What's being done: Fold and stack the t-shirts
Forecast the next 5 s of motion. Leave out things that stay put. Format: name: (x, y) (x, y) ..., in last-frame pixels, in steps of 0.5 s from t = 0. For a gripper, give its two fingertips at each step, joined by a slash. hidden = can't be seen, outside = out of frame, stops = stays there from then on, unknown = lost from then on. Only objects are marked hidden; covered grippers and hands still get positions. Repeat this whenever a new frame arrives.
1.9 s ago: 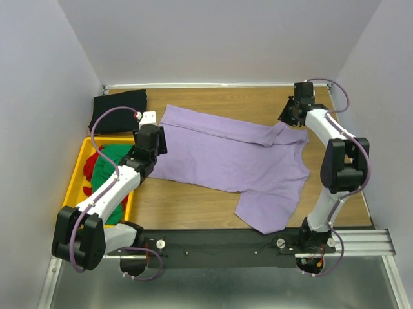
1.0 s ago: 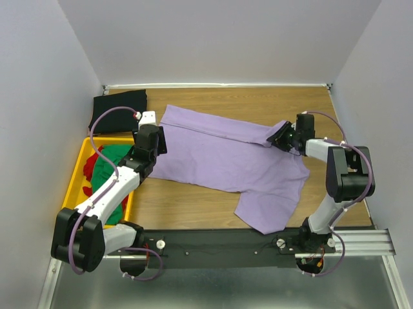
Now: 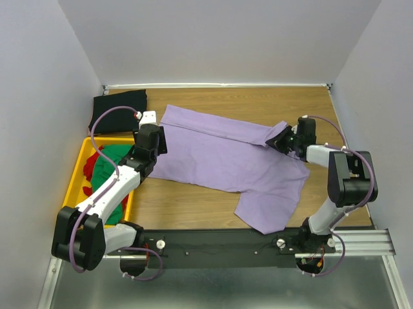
robot's left gripper: (148, 143)/(161, 141) (148, 143)/(161, 141) (148, 143)/(161, 142) (191, 142)/(203, 142) (206, 150)/(218, 151) (200, 152)/(212, 153) (199, 153)/(211, 154) (198, 155)/(210, 156) (199, 156)/(211, 157) (217, 155)/(226, 156) (255, 154)/(260, 154)
robot's right gripper: (267, 143)/(267, 143) (265, 151)/(266, 151) (255, 153)/(259, 156) (294, 130)/(298, 133) (290, 126)/(297, 132) (284, 127)/(290, 133) (287, 127)/(289, 129) (290, 143)/(292, 145) (289, 155)/(291, 157) (285, 159)/(288, 162) (283, 156)/(286, 159)

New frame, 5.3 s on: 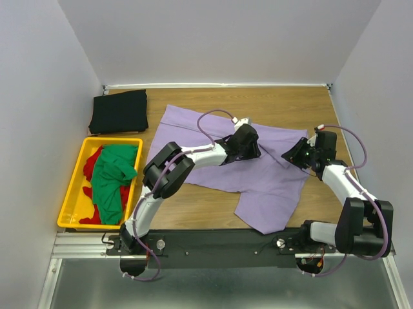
robot's left gripper: (253, 154)/(259, 153) (255, 153)/(261, 151) (254, 154)/(260, 152) (254, 153)/(259, 151) (256, 154)/(261, 153) (259, 153)/(259, 153) (258, 142)/(258, 142) (259, 141)/(259, 141) (258, 142)/(258, 142) (255, 142)/(255, 142) (254, 139)/(254, 139)
robot's right gripper: (283, 156)/(286, 158) (283, 156)/(285, 158) (283, 155)/(285, 158) (282, 157)/(285, 159) (282, 157)/(285, 160) (283, 159)/(286, 161) (286, 163)/(289, 166) (283, 165)/(286, 168) (283, 165)/(283, 165) (287, 146)/(287, 146) (283, 135)/(287, 137)

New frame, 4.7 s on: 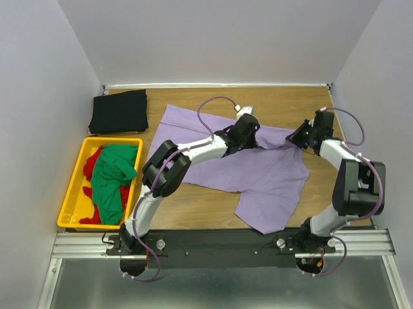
robot's left gripper: (254, 141)/(254, 141) (253, 138)/(253, 138) (252, 137)/(252, 137) (253, 137)/(253, 137) (251, 144)/(251, 144) (251, 146)/(251, 146) (252, 146)/(252, 146) (252, 146)/(252, 146) (252, 146)/(252, 146) (250, 150)/(250, 150) (246, 155)/(246, 155)
robot's right gripper: (287, 138)/(287, 138) (284, 134)/(288, 136) (284, 135)/(291, 139) (281, 141)/(285, 143) (283, 140)/(287, 143) (285, 160)/(287, 162) (283, 162)/(285, 163) (283, 160)/(285, 162) (284, 160)/(284, 160) (288, 157)/(288, 157) (287, 168)/(287, 168)

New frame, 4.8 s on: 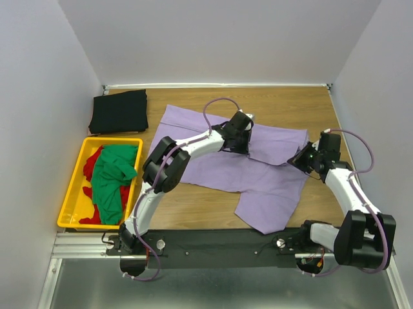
lavender t-shirt: (234, 162) (234, 162) (234, 162) (234, 162) (242, 157) (248, 151) stops
robot's left gripper: (248, 153)/(248, 153) (247, 154)/(247, 154) (237, 151)/(246, 153) (190, 118)/(194, 118) (178, 123)/(181, 123) (174, 123)/(180, 122) (171, 161)/(184, 161) (169, 177)/(178, 175) (172, 176)/(178, 175) (172, 174)/(172, 174) (169, 170)/(169, 170)
robot's right gripper: (289, 161)/(289, 161) (284, 176)/(284, 176) (287, 166)/(292, 170) (291, 144)/(293, 147) (300, 137)/(302, 140) (304, 116)/(308, 120) (284, 134)/(293, 139) (283, 155)/(293, 160) (283, 158)/(293, 163) (294, 161)/(304, 167) (310, 171)/(317, 177)

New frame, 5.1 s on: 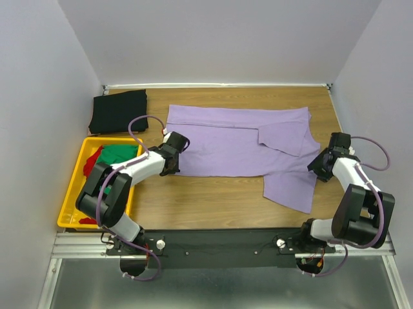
lavender t-shirt: (247, 149) (247, 149) (247, 149) (247, 149) (248, 150) (250, 146) (252, 141) (250, 137) stops
robot's left gripper: (169, 170)/(169, 170) (169, 169)/(169, 169) (169, 169)/(169, 169) (169, 169)/(169, 169) (169, 168)/(169, 168) (169, 164)/(169, 164) (169, 150)/(169, 150) (168, 144)/(168, 144) (168, 136)/(168, 136) (168, 140)/(168, 140) (159, 136)/(169, 135)
robot's right gripper: (311, 170)/(317, 177) (315, 171)/(319, 175) (314, 171)/(318, 175) (315, 173)/(319, 177) (314, 174)/(314, 174) (323, 179)/(323, 179) (324, 155)/(324, 155) (317, 143)/(317, 143) (316, 144)/(316, 144) (315, 146)/(315, 146) (316, 139)/(322, 144)

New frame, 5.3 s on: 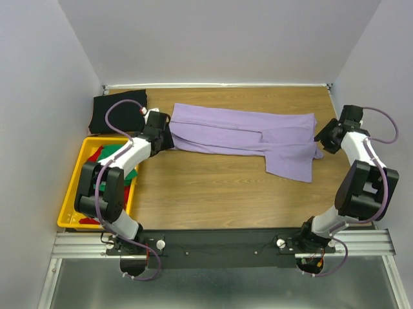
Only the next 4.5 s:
lavender t-shirt: (250, 136) (250, 136) (250, 136) (250, 136) (250, 136) (250, 136) (249, 138) (247, 140) (245, 142) (244, 144)
robot's left gripper: (156, 147)/(168, 144) (162, 149)/(172, 143) (166, 148)/(173, 142) (167, 147)/(173, 143) (164, 150)/(170, 145) (167, 148)/(168, 147) (164, 148)/(164, 148) (160, 155)/(160, 155) (153, 157)/(162, 151) (155, 138)/(168, 133)
robot's right gripper: (316, 141)/(323, 148) (314, 150)/(322, 160) (317, 153)/(322, 164) (318, 153)/(321, 161) (319, 155)/(320, 159) (319, 158)/(319, 158) (321, 160)/(321, 160) (323, 162)/(323, 162) (323, 157)/(328, 165) (298, 160)/(307, 166)

